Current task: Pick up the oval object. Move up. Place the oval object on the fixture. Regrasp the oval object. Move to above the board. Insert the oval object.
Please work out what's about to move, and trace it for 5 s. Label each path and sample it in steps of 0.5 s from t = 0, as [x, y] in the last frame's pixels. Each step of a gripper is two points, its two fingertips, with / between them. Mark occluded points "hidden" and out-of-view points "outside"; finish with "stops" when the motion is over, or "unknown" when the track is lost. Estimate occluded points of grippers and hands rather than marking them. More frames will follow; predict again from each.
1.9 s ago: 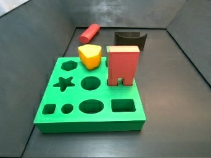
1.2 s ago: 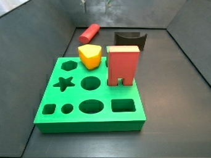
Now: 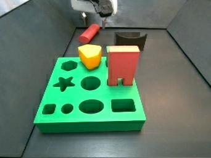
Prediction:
red oval peg: [89, 33] [89, 33] [90, 34] [90, 33] [90, 30] [89, 27] [90, 20] [89, 11] [88, 3] [95, 0] [107, 0]
gripper: [103, 28]/[88, 26] [99, 35]/[84, 31] [95, 36]/[88, 34] [95, 36]/[88, 34] [95, 37]/[88, 35] [95, 30]/[88, 28] [95, 23]/[88, 21] [95, 13]/[87, 12] [94, 1]/outside outside outside

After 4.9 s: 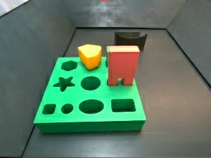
red oval peg: [105, 0] [116, 0] [124, 1] [131, 2] [132, 4] [132, 11] [132, 26] [132, 33] stops
gripper: outside outside [129, 1]/[119, 2] [137, 4]/[127, 5] [140, 4]/[129, 4] [138, 13]/[128, 14] [137, 30]/[128, 30] [137, 36]/[128, 36] [143, 34]/[123, 34] [146, 19]/[125, 19] [143, 11]/[121, 11]

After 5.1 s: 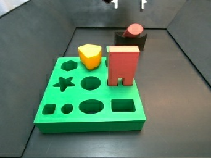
gripper: [141, 10]/[118, 11] [128, 10]/[106, 11] [115, 26]/[93, 25] [112, 36]/[94, 30] [110, 38]/[97, 28] [108, 39]/[101, 25] [105, 39]/[105, 23] [110, 39]/[111, 22] [119, 40]/[119, 22] [126, 40]/[126, 22] [132, 40]/[131, 22]

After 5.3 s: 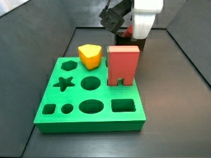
red oval peg: [131, 35] [131, 35] [131, 35] [131, 35] [131, 35] [131, 35] [131, 35] [131, 35] [130, 30] [128, 18] [125, 9]
gripper: [134, 40]/[133, 22] [135, 40]/[134, 22] [135, 40]/[134, 22] [135, 40]/[134, 23] [135, 40]/[134, 23] [135, 40]/[134, 23] [135, 40]/[134, 23] [135, 40]/[134, 23] [134, 28]/[134, 20] [130, 16]/[129, 8] outside

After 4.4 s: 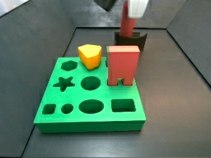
red oval peg: [129, 19] [125, 11] [122, 2] [118, 1] [109, 2] [104, 4] [104, 5] [105, 6] [105, 7] [107, 9] [108, 18]
gripper: [131, 18]/[130, 11] [126, 1]/outside outside outside outside outside outside outside outside outside outside

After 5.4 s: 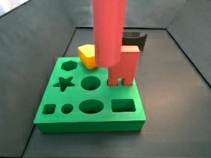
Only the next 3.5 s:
red oval peg: [109, 25] [107, 31] [106, 41] [98, 55] [97, 66] [95, 74] [92, 77] [86, 78]
gripper: outside [116, 7]/[104, 1] [109, 32]/[106, 23] [98, 52]/[101, 41] [97, 65]/[99, 53] [96, 70]/[96, 58] [94, 72]/[94, 59] [82, 75]/[84, 62]

